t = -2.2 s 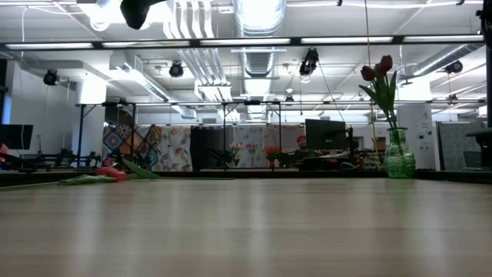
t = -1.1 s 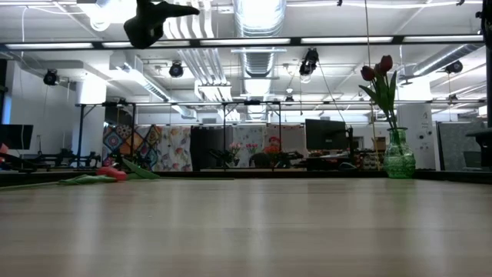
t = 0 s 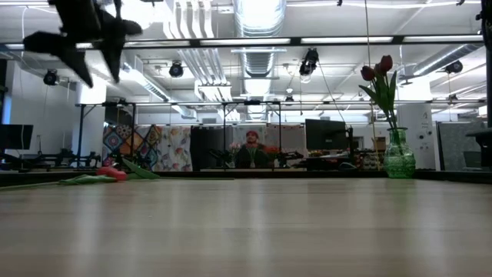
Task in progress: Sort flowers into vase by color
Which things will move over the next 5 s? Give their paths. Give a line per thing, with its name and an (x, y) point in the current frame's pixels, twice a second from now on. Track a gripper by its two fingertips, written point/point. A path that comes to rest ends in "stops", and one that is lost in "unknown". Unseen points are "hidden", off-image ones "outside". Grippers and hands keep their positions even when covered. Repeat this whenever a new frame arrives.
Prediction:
pink tulip: (83, 179) (83, 179) (83, 179) (113, 158) (176, 113) (215, 76) (228, 47) (242, 19) hidden hidden hidden
robot's left gripper: (94, 87)/(117, 82) (62, 158)/(79, 159) (43, 177)/(66, 181) (58, 188)/(75, 191) (155, 145)/(155, 145) (249, 41)/(249, 41) outside outside outside outside outside

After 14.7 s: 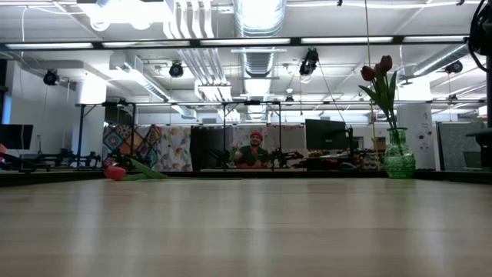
robot's left gripper: outside outside outside outside outside outside (208, 41)/(212, 27) (186, 97)/(198, 87) (150, 131)/(174, 124) (127, 152)/(145, 144) (136, 174)/(149, 166)

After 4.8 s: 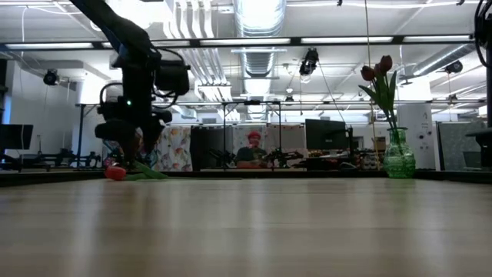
pink tulip: (151, 174) (151, 174) (151, 174) (154, 170) (191, 124) (240, 49) (259, 8) hidden hidden hidden hidden
robot's left gripper: (132, 162)/(147, 154) (141, 178)/(153, 170) (138, 183)/(149, 176) (141, 180)/(142, 179) (186, 130)/(186, 130) (236, 4)/(236, 4) outside outside outside outside outside

